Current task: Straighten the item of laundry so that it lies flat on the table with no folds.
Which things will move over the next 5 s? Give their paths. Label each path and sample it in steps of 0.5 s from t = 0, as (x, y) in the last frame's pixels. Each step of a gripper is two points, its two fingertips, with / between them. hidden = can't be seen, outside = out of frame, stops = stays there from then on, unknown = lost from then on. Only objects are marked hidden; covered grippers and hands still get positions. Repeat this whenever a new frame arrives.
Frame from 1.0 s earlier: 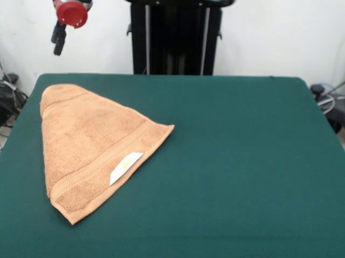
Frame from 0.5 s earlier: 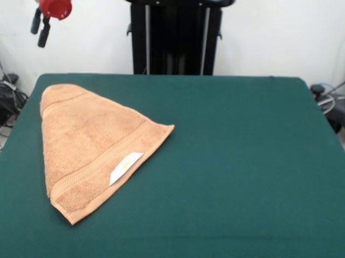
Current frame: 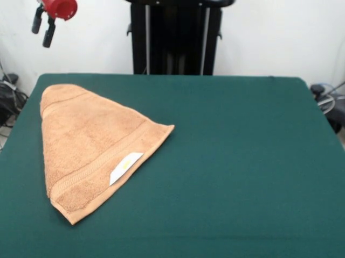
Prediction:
gripper: (45, 45)/(36, 35) (49, 51)/(40, 41) (41, 66)/(36, 59) (65, 73)/(62, 68) (97, 74)/(93, 73) (122, 81)/(117, 82) (154, 93)/(148, 97) (144, 95)/(144, 95) (116, 76)/(116, 76) (141, 67)/(141, 67) (183, 66)/(183, 66)

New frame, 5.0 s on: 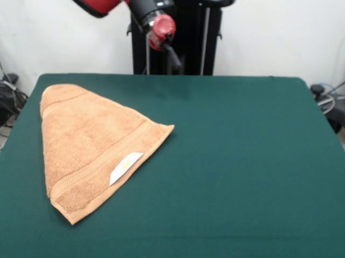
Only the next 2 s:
gripper: (180, 66)/(180, 66) (171, 85)/(171, 85) (153, 102)/(153, 102) (149, 103)/(149, 103) (146, 102)/(146, 102)

